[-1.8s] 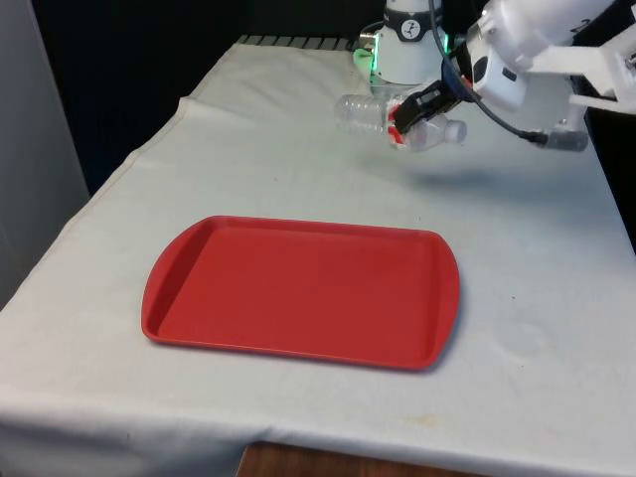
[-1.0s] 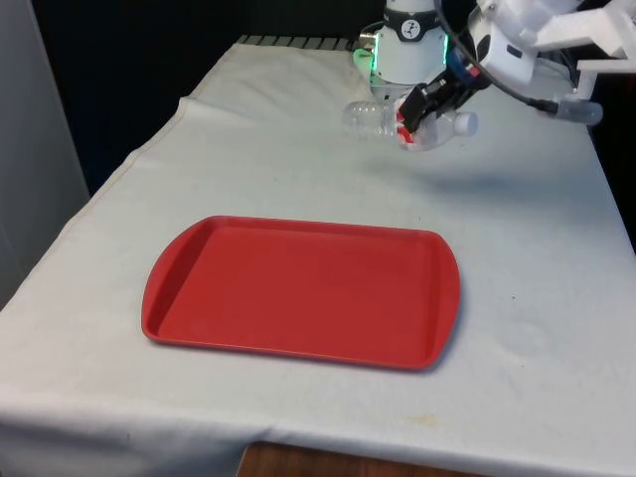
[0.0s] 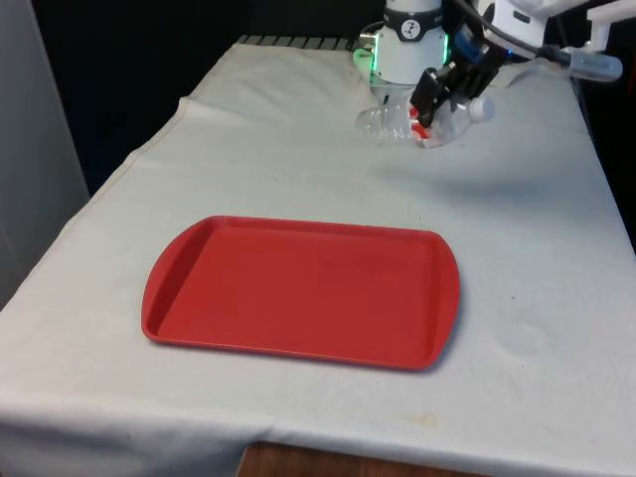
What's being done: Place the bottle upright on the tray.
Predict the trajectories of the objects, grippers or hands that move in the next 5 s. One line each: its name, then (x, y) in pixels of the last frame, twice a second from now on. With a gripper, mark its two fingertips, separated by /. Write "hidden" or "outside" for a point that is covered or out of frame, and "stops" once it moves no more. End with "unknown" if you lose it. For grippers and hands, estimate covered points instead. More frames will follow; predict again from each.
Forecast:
clear plastic bottle: (422, 122) (428, 125) (435, 134) (436, 130) (437, 126) (434, 121) (425, 115) (412, 111) (403, 109) (401, 106) (403, 103)
black robot gripper: (424, 126)/(425, 110) (430, 127)/(429, 111) (437, 135)/(437, 117) (438, 130)/(441, 112) (438, 125)/(445, 107) (434, 119)/(445, 102) (423, 112)/(440, 95) (409, 107)/(433, 90) (400, 105)/(428, 87) (396, 103)/(427, 84) (395, 100)/(429, 81)

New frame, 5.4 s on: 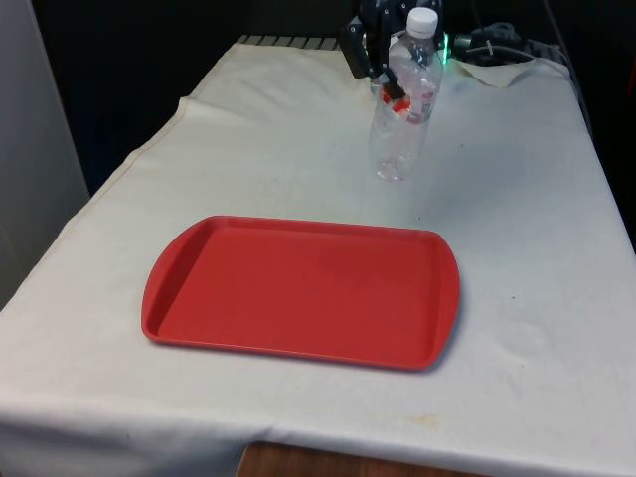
clear plastic bottle: (405, 101) (407, 97) (408, 99) (409, 100) (402, 115) (391, 133) (389, 139) (388, 142) (387, 144) (369, 157) (350, 173)
black robot gripper: (399, 98)/(432, 80) (400, 93)/(435, 77) (401, 95)/(436, 78) (402, 96)/(437, 79) (394, 111)/(430, 91) (383, 128)/(420, 109) (381, 134)/(418, 114) (379, 136)/(416, 116) (378, 137)/(414, 117) (358, 150)/(395, 128) (338, 167)/(373, 143)

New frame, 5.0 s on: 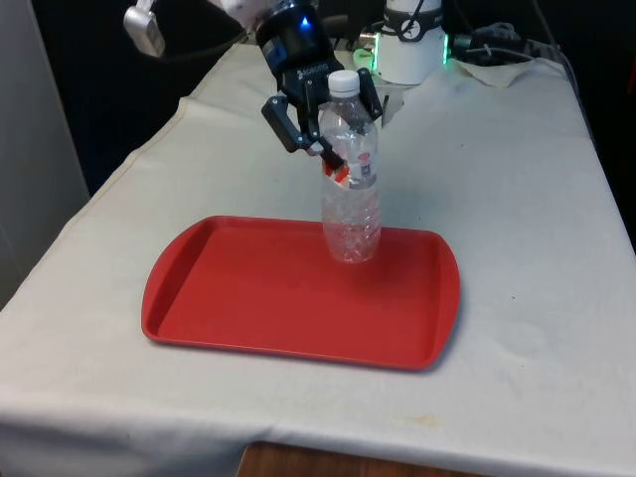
clear plastic bottle: (350, 173) (345, 184) (340, 194) (334, 204) (328, 212) (322, 218) (323, 218) (325, 219) (327, 221) stops
black robot gripper: (338, 167)/(373, 143) (332, 178)/(368, 153) (328, 189)/(364, 165) (323, 198)/(359, 175) (316, 204)/(353, 181) (310, 209)/(348, 188) (312, 210)/(349, 189) (314, 212)/(351, 189) (316, 213)/(353, 191) stops

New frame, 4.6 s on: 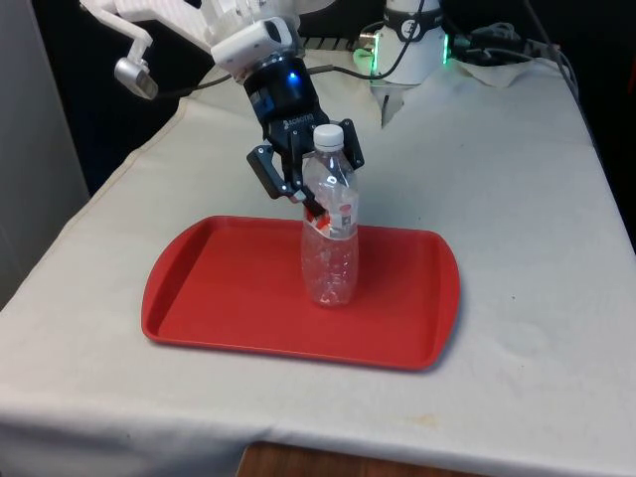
clear plastic bottle: (330, 223) (331, 222) (333, 222) (334, 222) (336, 222) (334, 221) (326, 217) (318, 214) (311, 213) (305, 215) (304, 221)
black robot gripper: (319, 215)/(355, 192) (320, 215)/(356, 192) (322, 215)/(357, 192) (323, 214)/(358, 192) (325, 214)/(360, 191) (323, 213)/(358, 190) (315, 210)/(350, 187) (307, 207)/(342, 184) (300, 206)/(335, 183) (293, 208)/(329, 185) (292, 214)/(329, 191)

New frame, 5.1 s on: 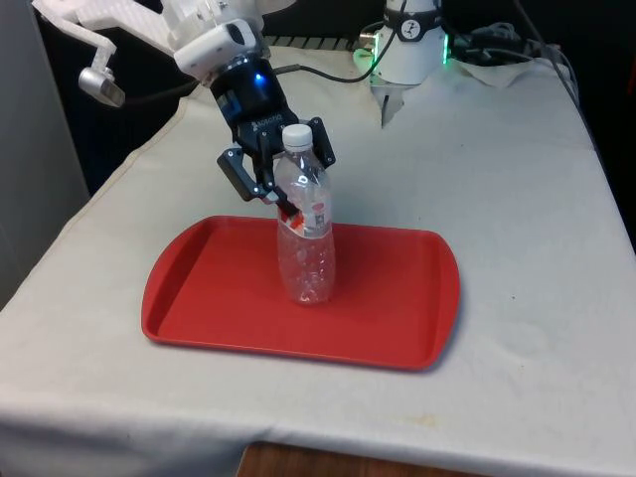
black robot gripper: (292, 215)/(329, 192) (294, 215)/(330, 191) (295, 215)/(331, 191) (296, 216)/(331, 192) (290, 216)/(334, 190) (274, 218)/(338, 186) (272, 213)/(339, 179) (272, 204)/(338, 170) (270, 188)/(337, 157) (268, 172)/(337, 142) (267, 155)/(338, 126)

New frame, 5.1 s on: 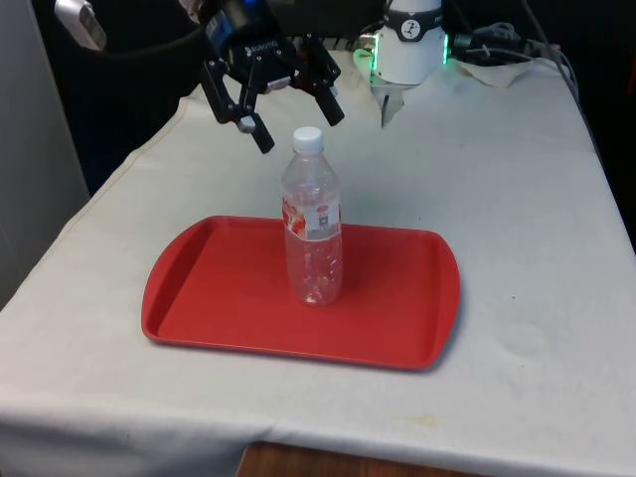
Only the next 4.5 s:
black robot gripper: (267, 151)/(338, 123) (268, 135)/(338, 108) (269, 129)/(336, 102) (271, 129)/(333, 103) (273, 129)/(331, 104) (274, 128)/(328, 104) (263, 128)/(315, 104) (250, 128)/(300, 105) (240, 129)/(287, 106) (230, 131)/(276, 109)

